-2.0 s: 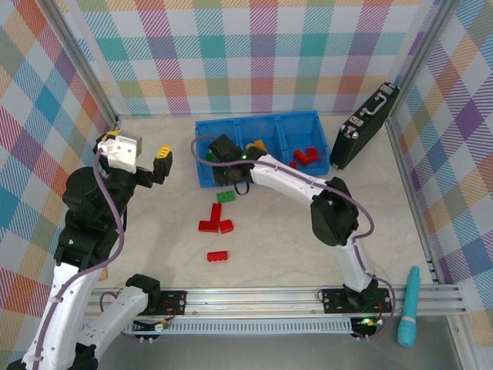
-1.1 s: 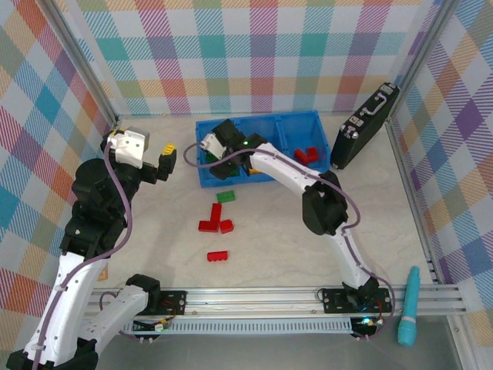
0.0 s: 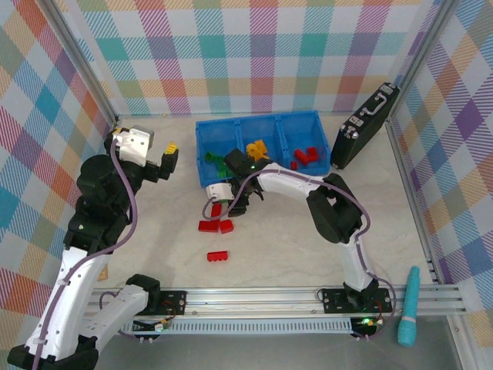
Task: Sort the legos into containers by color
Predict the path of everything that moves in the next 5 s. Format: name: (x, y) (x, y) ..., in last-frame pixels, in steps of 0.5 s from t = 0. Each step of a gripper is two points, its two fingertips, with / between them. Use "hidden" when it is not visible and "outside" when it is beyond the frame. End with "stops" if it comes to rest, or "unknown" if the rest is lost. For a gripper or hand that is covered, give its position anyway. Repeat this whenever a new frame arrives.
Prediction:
green lego brick: (226, 197) (225, 197) (225, 197) (224, 197) (224, 200) (226, 188) hidden hidden (228, 139) stops
robot's right gripper: (229, 212)/(225, 194) (225, 206)/(222, 187) (227, 208)/(224, 189) (229, 208)/(227, 189) (229, 209)/(229, 199) (235, 202)/(236, 194) (222, 150)/(224, 142) (222, 164)/(227, 147) (225, 201)/(224, 177) (225, 238)/(221, 213) (227, 241)/(224, 218)

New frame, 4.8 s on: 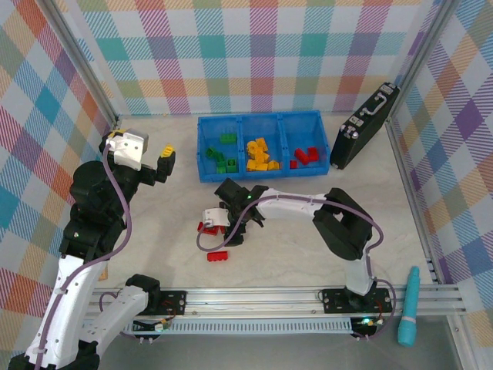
small red lego brick: (226, 227) (243, 205) (260, 183) (288, 146) hidden hidden hidden (298, 139) stops
long red lego brick: hidden hidden (216, 216) (216, 216) (216, 216) (216, 216) (216, 216) (216, 216) (216, 217) (230, 218) (288, 186)
robot's left gripper: (128, 132)/(167, 144) (128, 132)/(167, 144) (128, 132)/(167, 144) (138, 131)/(174, 143) (143, 129)/(178, 141) (141, 129)/(177, 141) (126, 132)/(165, 145) (118, 136)/(160, 150) (119, 137)/(161, 152) (129, 133)/(169, 148) (133, 133)/(172, 148)
robot's right gripper: (226, 240)/(223, 217) (228, 240)/(226, 223) (247, 212)/(249, 204) (290, 149)/(296, 143) (292, 142)/(300, 138) (288, 145)/(304, 138) (235, 190)/(251, 190) (212, 208)/(228, 211) (213, 212)/(224, 214) (226, 212)/(234, 211) (284, 178)/(292, 176)

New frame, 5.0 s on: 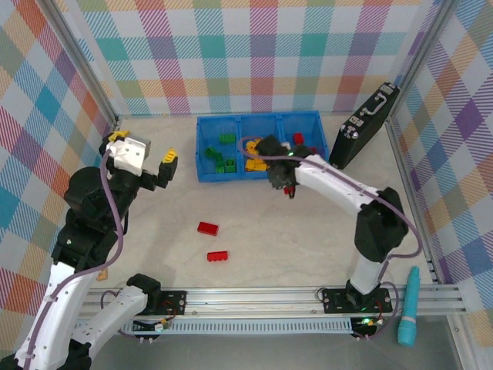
long red lego brick: (288, 186) (303, 149) (300, 147) (297, 147) (295, 147) (293, 146) (293, 146) (293, 146) hidden (293, 146) (293, 146)
long red lego brick: (207, 228) (207, 228) (207, 228) (207, 228) (207, 228) (207, 228) (207, 228) (223, 217) (293, 141) hidden hidden
robot's left gripper: (133, 133)/(172, 148) (142, 131)/(179, 146) (140, 128)/(177, 143) (135, 128)/(173, 143) (128, 131)/(167, 145) (128, 131)/(167, 146) (131, 127)/(170, 142) (136, 127)/(174, 142) (147, 127)/(182, 143) (149, 127)/(184, 142) (142, 126)/(178, 142)
robot's right gripper: (283, 179)/(291, 177) (300, 140)/(308, 138) (293, 140)/(310, 137) (255, 150)/(272, 136) (212, 224)/(216, 203) (205, 234)/(208, 212) (206, 234)/(209, 218) (225, 221)/(227, 213) (290, 149)/(296, 143) (299, 140)/(306, 137) (296, 154)/(310, 149)

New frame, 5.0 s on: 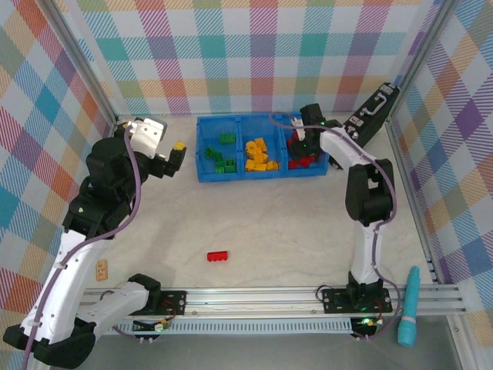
long red lego brick: (217, 256) (217, 256) (217, 256) (217, 256) (218, 254) (253, 204) (296, 144) hidden (304, 152) stops
robot's left gripper: (142, 126)/(178, 142) (137, 127)/(175, 142) (134, 131)/(172, 146) (131, 134)/(170, 149) (130, 132)/(169, 147) (135, 133)/(173, 148) (159, 143)/(192, 157) (165, 187)/(194, 192) (150, 197)/(179, 195) (146, 196)/(174, 192) (149, 182)/(175, 178)
robot's right gripper: (296, 154)/(310, 149) (251, 194)/(258, 177) (225, 244)/(226, 222) (219, 266)/(217, 244) (217, 261)/(216, 250) (247, 204)/(249, 198) (301, 142)/(306, 140) (297, 151)/(307, 147) (293, 134)/(317, 126) (291, 132)/(315, 124) (310, 154)/(338, 149)

